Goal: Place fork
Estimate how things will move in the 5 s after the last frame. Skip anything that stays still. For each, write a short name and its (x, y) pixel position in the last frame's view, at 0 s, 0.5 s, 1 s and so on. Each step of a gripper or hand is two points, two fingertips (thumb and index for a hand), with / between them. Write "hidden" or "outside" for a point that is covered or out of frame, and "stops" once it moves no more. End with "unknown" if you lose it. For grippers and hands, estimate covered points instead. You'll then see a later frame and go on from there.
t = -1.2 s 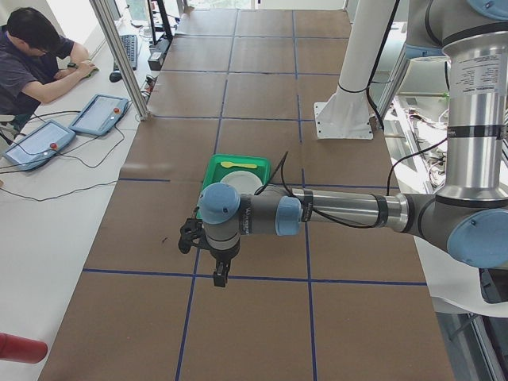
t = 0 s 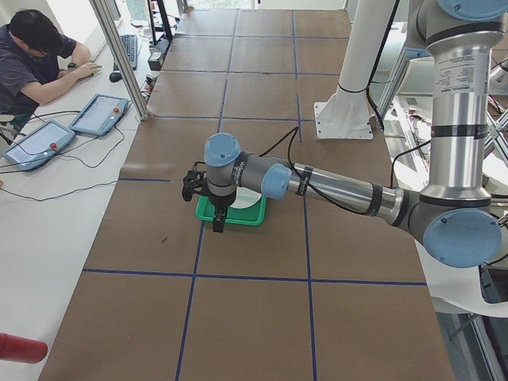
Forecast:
black robot gripper: (217, 232)/(219, 228) (227, 213)/(228, 209) (235, 195)/(236, 191) (232, 197)/(233, 193) (233, 199)/(234, 194) (234, 200)/(235, 195) (235, 200)/(236, 195) (236, 199)/(236, 196) (237, 194)/(238, 192) (238, 192)/(238, 190) (235, 200)/(236, 198)
human hand on the left: (92, 63)/(101, 66) (81, 64)/(87, 67) (70, 64)/(74, 68) (68, 62)/(71, 65) stops

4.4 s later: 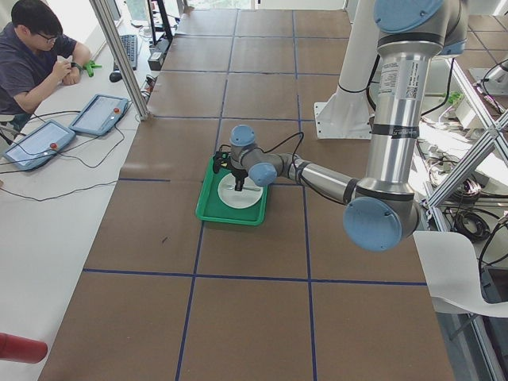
pale plastic fork: (242, 188) (238, 196) (234, 203) (233, 208) (233, 210) (234, 212) (234, 213) hidden hidden hidden hidden
black robot gripper: (238, 190)/(239, 188) (235, 199)/(236, 196) (232, 207)/(233, 205) (229, 210)/(230, 208) (226, 209)/(227, 206) (222, 208)/(223, 204) (209, 206)/(211, 202) (207, 225)/(209, 221) (212, 257)/(214, 252) (216, 288)/(218, 283) (219, 293)/(220, 288)

